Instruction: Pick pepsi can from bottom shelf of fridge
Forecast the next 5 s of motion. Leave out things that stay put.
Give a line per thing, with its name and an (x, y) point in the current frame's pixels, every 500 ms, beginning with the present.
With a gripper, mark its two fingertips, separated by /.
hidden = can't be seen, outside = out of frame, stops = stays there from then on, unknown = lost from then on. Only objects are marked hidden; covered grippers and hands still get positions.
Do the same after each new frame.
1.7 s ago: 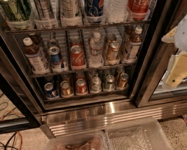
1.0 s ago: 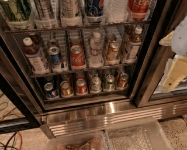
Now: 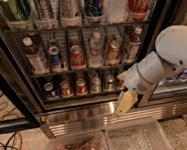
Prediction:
robot gripper: (117, 77)/(116, 116) (115, 80)/(113, 119) (108, 90)/(102, 128) (99, 100)/(87, 137) (95, 100)/(80, 136) (96, 99)/(80, 133) (92, 97)/(75, 128) (82, 95)/(65, 124) (74, 97)/(57, 125) (69, 100)/(52, 128) (62, 105)/(44, 132)

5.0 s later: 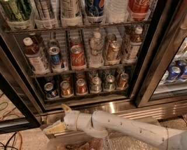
robot gripper: (62, 105)/(44, 132) (57, 109)/(35, 135) (56, 109)/(32, 135) (57, 108)/(33, 133) (58, 108)/(33, 131) (61, 106)/(35, 128) (64, 105)/(36, 126) (66, 104)/(36, 124) (65, 103)/(35, 121) (65, 102)/(34, 118) (64, 101)/(34, 117)

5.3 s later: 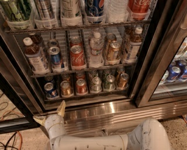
robot gripper: (64, 101)/(33, 117) (65, 101)/(34, 116) (66, 102)/(36, 115) (63, 102)/(37, 113) (60, 102)/(40, 110) (63, 98)/(41, 107) (62, 95)/(44, 102) (62, 94)/(44, 101) (61, 92)/(44, 98) (59, 90)/(43, 97) (59, 88)/(42, 95)

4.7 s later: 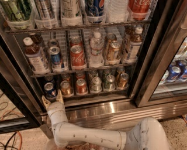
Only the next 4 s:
dark blue soda can: (51, 82) (51, 82) (51, 82) (51, 82) (51, 82) (51, 82) (51, 83) (51, 84) (51, 88)
robot gripper: (59, 90)/(43, 96) (58, 88)/(42, 95) (57, 87)/(43, 93) (57, 86)/(44, 92) (56, 86)/(44, 92) (57, 86)/(44, 92) (57, 85)/(44, 91) (57, 85)/(43, 92) (57, 88)/(43, 96)

